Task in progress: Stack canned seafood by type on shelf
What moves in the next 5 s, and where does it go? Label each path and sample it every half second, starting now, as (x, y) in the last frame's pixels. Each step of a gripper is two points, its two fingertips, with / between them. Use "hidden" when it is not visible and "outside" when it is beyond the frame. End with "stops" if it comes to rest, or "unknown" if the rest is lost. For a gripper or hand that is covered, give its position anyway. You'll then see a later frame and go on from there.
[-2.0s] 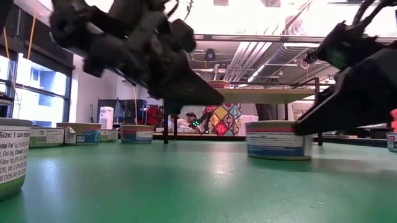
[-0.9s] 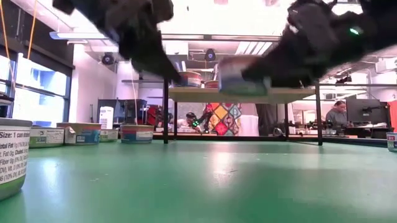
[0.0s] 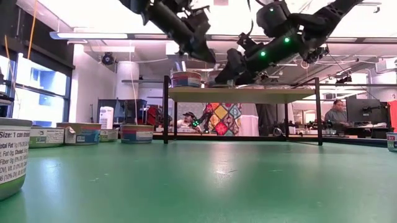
green and white tuna can: (396, 142) (396, 142) (396, 142) (396, 142) (396, 142) (396, 142) (396, 142) (395, 142) (353, 143) (321, 143) (313, 143)
robot's left gripper: (215, 62)/(215, 62) (218, 76)/(218, 76) (213, 84)/(213, 84) (211, 75)/(211, 75) (205, 33)/(205, 33) (195, 54)/(195, 54) (188, 61)/(188, 61) (185, 66)/(185, 66) (186, 64)/(186, 64) (186, 63)/(186, 63) (193, 76)/(193, 76)
robot's right gripper: (216, 80)/(230, 84) (216, 82)/(231, 86) (222, 79)/(236, 83) (245, 60)/(259, 64) (273, 52)/(279, 61) (373, 102)/(371, 110) outside outside (344, 132)/(344, 132) (258, 73)/(258, 74) (344, 95)/(339, 100)

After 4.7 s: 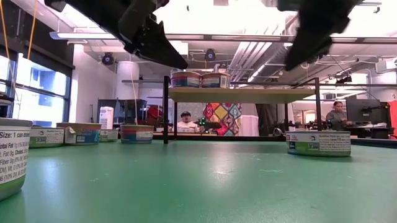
green and white tuna can: (318, 144) (309, 143) (300, 143) (291, 142) (283, 142) (275, 142) (266, 142) (257, 142) (249, 143) (249, 143) (240, 143)
robot's left gripper: (187, 66)/(187, 66) (205, 83)/(205, 83) (228, 131)/(228, 131) (234, 140)/(234, 140) (233, 140)/(233, 140) (235, 137)/(235, 137) (232, 140)/(232, 140) (232, 142)/(232, 142) (211, 150)/(211, 150) (214, 139)/(214, 139) (214, 138)/(214, 138)
robot's right gripper: (285, 66)/(285, 70) (381, 119)/(370, 121) (347, 150)/(337, 153) (312, 133)/(305, 134) (305, 135)/(293, 132) (301, 152)/(287, 144) (271, 158)/(261, 150) (265, 149)/(260, 146) (275, 143)/(271, 142) (277, 155)/(271, 151) (252, 141)/(244, 138)

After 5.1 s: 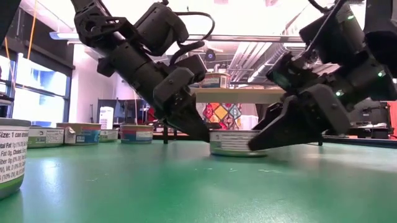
green and white tuna can: (239, 143) (230, 130) (246, 66) (263, 39) (260, 74) (258, 81) (257, 82) (257, 82) (257, 80) (259, 80) (262, 82)
robot's left gripper: (214, 139)/(214, 139) (202, 130)/(202, 130) (195, 99)/(195, 99) (231, 53)/(231, 53) (247, 29)/(247, 29) (260, 59)/(260, 59) (258, 74)/(258, 74) (255, 79)/(255, 79) (254, 81)/(254, 81) stops
robot's right gripper: (245, 148)/(240, 144) (235, 147)/(237, 143) (244, 65)/(252, 76) (259, 40)/(273, 45) (254, 78)/(268, 81) (253, 82)/(267, 86) (253, 83)/(266, 86) (253, 83)/(266, 86) (252, 78)/(265, 81) (254, 80)/(266, 83) (260, 83)/(271, 86)

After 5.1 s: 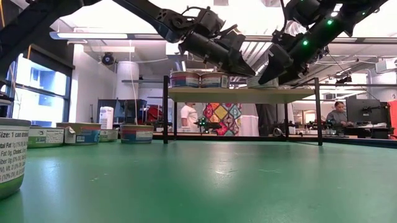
green and white tuna can: hidden hidden hidden hidden hidden hidden hidden hidden (317, 149) (264, 146) (251, 146)
robot's left gripper: (253, 80)/(253, 80) (252, 77)/(252, 77) (251, 79)/(251, 79) (245, 55)/(245, 55) (221, 23)/(221, 23) (198, 42)/(198, 42) (187, 41)/(187, 41) (187, 35)/(187, 35) (187, 35)/(187, 35) (187, 36)/(187, 36) (159, 76)/(159, 76)
robot's right gripper: (259, 83)/(272, 86) (252, 74)/(266, 81) (257, 74)/(272, 80) (259, 66)/(275, 68) (287, 32)/(292, 39) outside outside outside (369, 160)/(369, 160) (242, 103)/(242, 103) (328, 78)/(327, 79)

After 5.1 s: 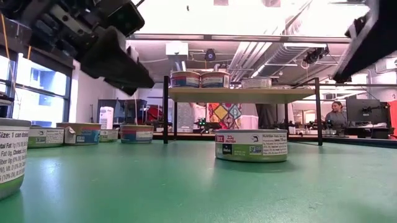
green and white tuna can: (251, 146) (251, 146) (242, 143) (232, 142) (229, 144) (228, 143) (227, 140) (245, 122) (281, 82) (295, 64) (286, 77)
robot's left gripper: (151, 83)/(151, 83) (180, 128)/(180, 128) (222, 142)/(222, 142) (211, 147)/(211, 147) (193, 140)/(193, 140) (207, 149)/(207, 149) (216, 149)/(216, 149) (180, 151)/(180, 151) (235, 56)/(235, 56) (258, 13)/(258, 13) (273, 53)/(273, 53)
robot's right gripper: (339, 79)/(334, 82) (301, 141)/(287, 142) (255, 157)/(245, 148) (252, 152)/(253, 151) (267, 158)/(262, 157) (242, 155)/(238, 147) (232, 149)/(232, 142) (250, 152)/(254, 148) (282, 72)/(291, 77) (290, 65)/(306, 70) (282, 81)/(297, 83)

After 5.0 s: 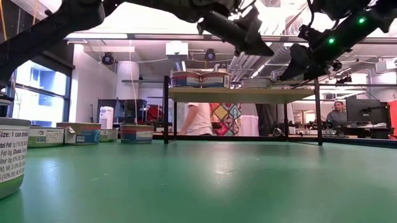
green and white tuna can: (256, 84) (249, 84) stops
green and white tuna can: (286, 77) (280, 81) (281, 79) (283, 79) (285, 81) (279, 83) (279, 83) (279, 83) (279, 83) (283, 85) (283, 85)
robot's left gripper: (273, 53)/(273, 53) (280, 66)/(280, 66) (277, 76)/(277, 76) (273, 81)/(273, 81) (277, 66)/(277, 66) (283, 70)/(283, 70) (275, 78)/(275, 78) (278, 62)/(278, 62) (224, 7)/(224, 7) outside outside
robot's right gripper: (282, 81)/(297, 83) (278, 84)/(291, 84) (278, 84)/(292, 84) (280, 74)/(294, 73) (283, 84)/(296, 81) (282, 90)/(294, 86) (283, 88)/(294, 85) (280, 68)/(295, 67) (269, 69)/(279, 72) (274, 82)/(277, 83) (250, 68)/(253, 70)

